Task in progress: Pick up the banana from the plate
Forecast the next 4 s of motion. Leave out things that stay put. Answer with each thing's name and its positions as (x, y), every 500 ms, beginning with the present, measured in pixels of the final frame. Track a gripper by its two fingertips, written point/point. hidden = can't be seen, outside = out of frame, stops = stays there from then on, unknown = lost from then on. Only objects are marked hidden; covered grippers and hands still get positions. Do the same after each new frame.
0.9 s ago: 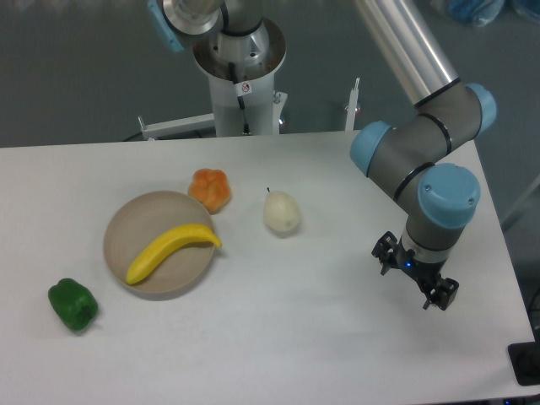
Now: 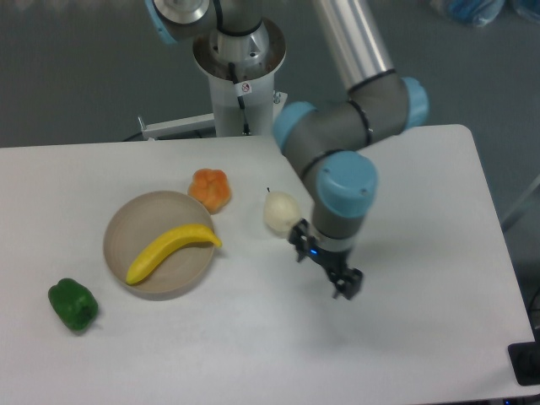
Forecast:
yellow banana: (170, 248) (170, 248) (170, 248) (170, 248) (169, 248) (173, 247) (233, 252) (325, 260) (399, 268)
gripper: (346, 298)/(310, 265) (248, 261)/(218, 229) (184, 254)/(155, 222) (173, 250)/(142, 221) (175, 252)/(145, 224) (162, 247)/(156, 241) (196, 255)/(191, 251) (322, 252)/(316, 248) (399, 272)/(394, 268)

